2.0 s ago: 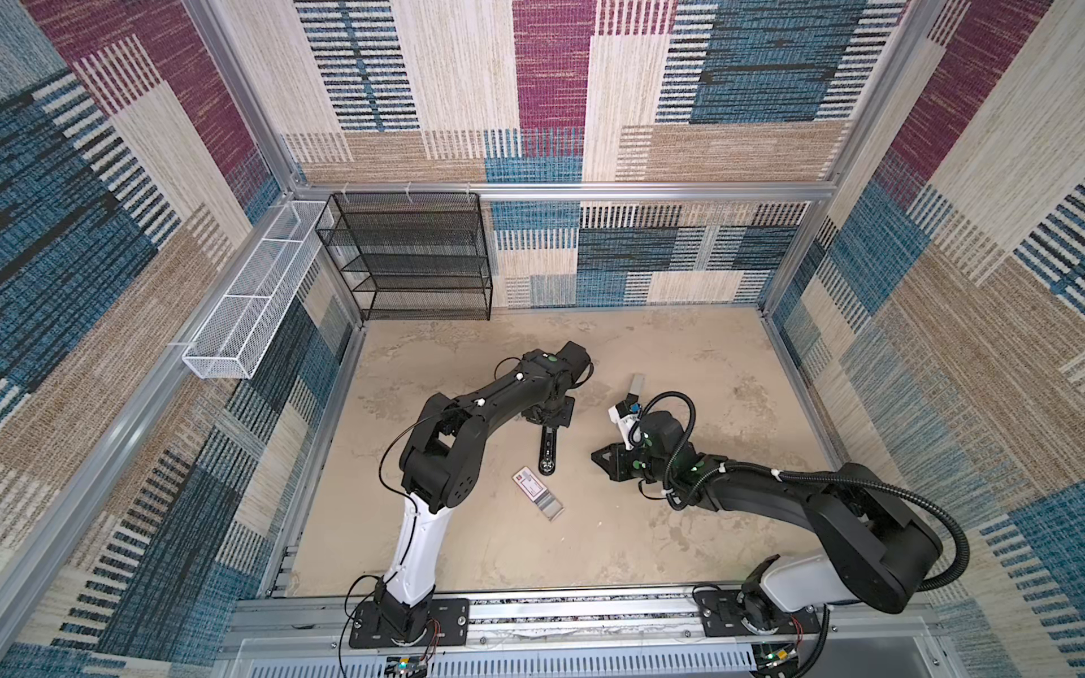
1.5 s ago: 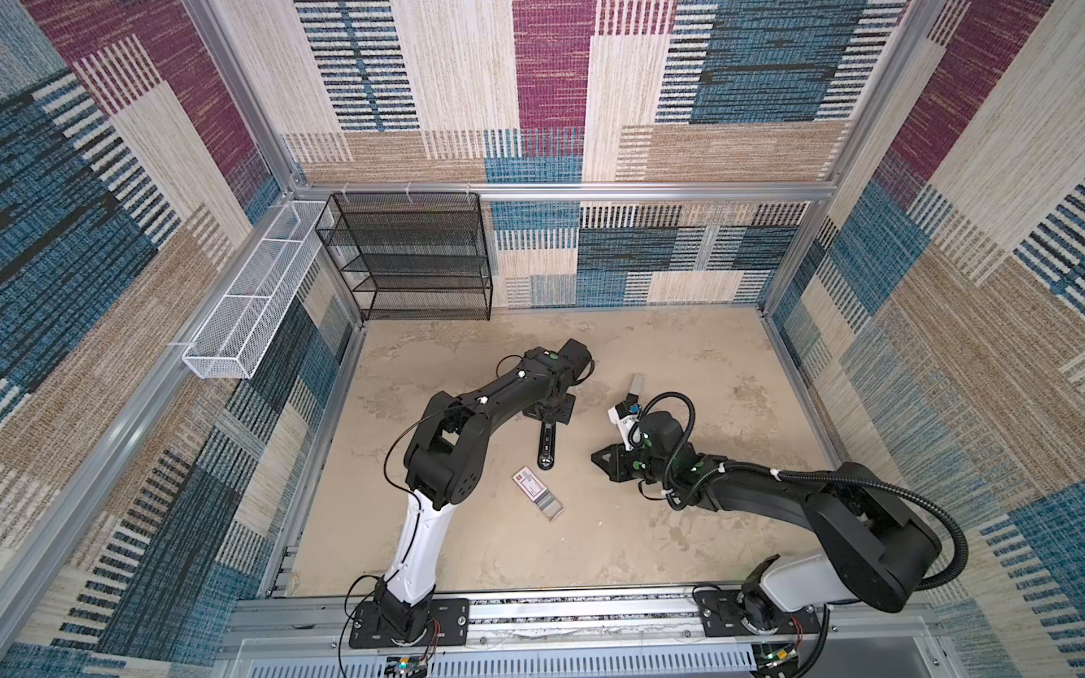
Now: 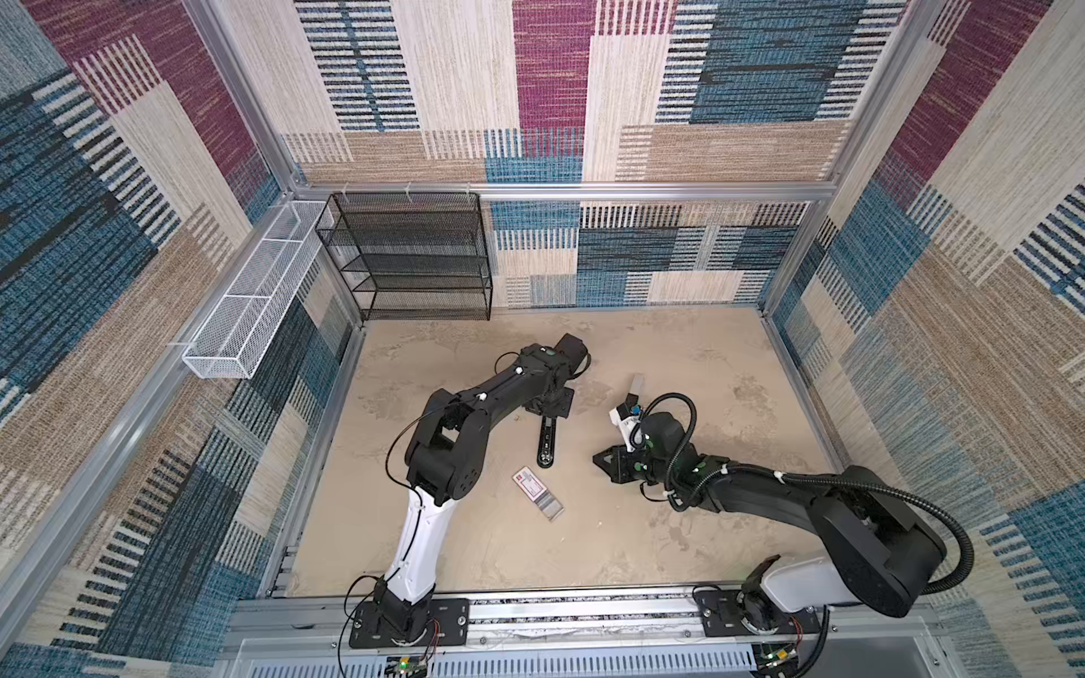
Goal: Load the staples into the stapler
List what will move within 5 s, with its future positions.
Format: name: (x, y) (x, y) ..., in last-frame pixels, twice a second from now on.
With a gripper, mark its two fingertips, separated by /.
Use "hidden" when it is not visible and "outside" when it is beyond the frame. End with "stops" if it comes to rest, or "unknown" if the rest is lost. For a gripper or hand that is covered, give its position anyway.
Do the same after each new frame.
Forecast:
robot's left gripper: (545, 413)/(550, 414) (544, 429)/(547, 430) (542, 430)/(547, 431) (543, 437)/(549, 439) (544, 442)/(544, 443) (532, 426)/(532, 426) (516, 425)/(528, 428) (509, 474)/(527, 478) (520, 465)/(537, 469) stops
robot's right gripper: (594, 459)/(597, 459) (593, 459)/(597, 459) (592, 457)/(595, 457) (592, 459)/(596, 458) (593, 460)/(596, 459) (593, 460)/(596, 459) (588, 450)/(593, 449) (578, 420)/(590, 418) (575, 410)/(586, 409) (573, 387)/(587, 389) (566, 388)/(580, 395)

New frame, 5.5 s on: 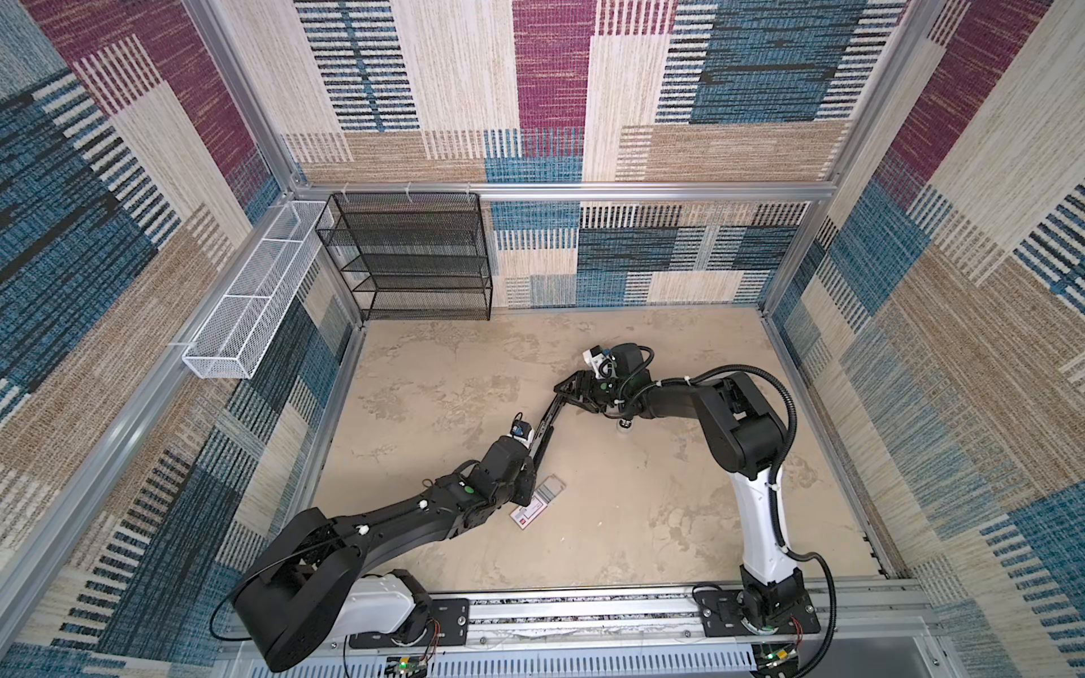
robot's left gripper: (523, 470)/(529, 472) (529, 469)/(535, 471) (543, 450)/(549, 453) (550, 445)/(556, 448) (550, 444)/(556, 447) (550, 449)/(556, 452) (548, 449)/(557, 454) (538, 446)/(551, 453) (525, 450)/(536, 454) (510, 432)/(531, 437) (503, 419)/(521, 420)
robot's right gripper: (555, 389)/(565, 398) (558, 382)/(564, 386) (561, 382)/(572, 380) (565, 395)/(581, 388) (565, 401)/(580, 393) (567, 410)/(583, 401) (569, 422)/(584, 413) (567, 422)/(582, 414) (555, 432)/(571, 422) (561, 426)/(578, 417) (582, 437)/(600, 428)

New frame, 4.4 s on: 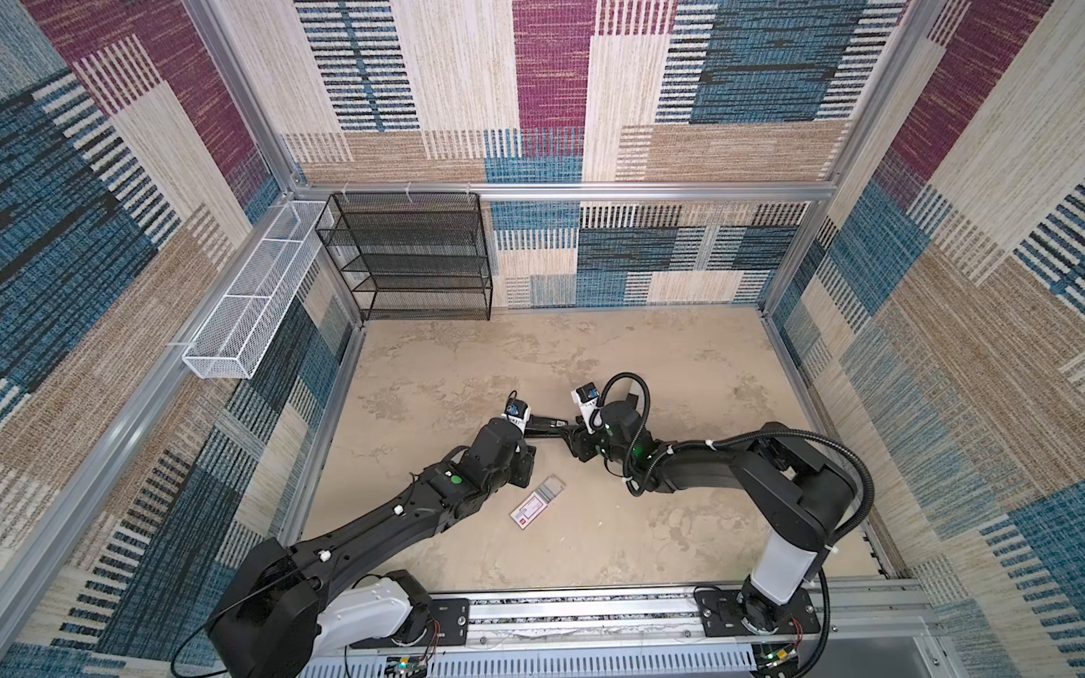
robot's left gripper: (515, 444)/(534, 450) (502, 413)/(522, 414) (526, 438)/(538, 436) (562, 430)/(574, 427) (569, 412)/(584, 409) (496, 409)/(525, 407) (435, 409)/(465, 409) (414, 423)/(441, 422) (405, 411)/(447, 408) (404, 410)/(446, 407) (394, 419)/(437, 412)
robot's right gripper: (559, 429)/(576, 420) (577, 435)/(595, 426) (595, 433)/(614, 426) (623, 427)/(643, 425) (621, 430)/(654, 427) (625, 409)/(662, 409) (676, 385)/(721, 394) (717, 400)/(762, 413) (708, 393)/(752, 398) stops

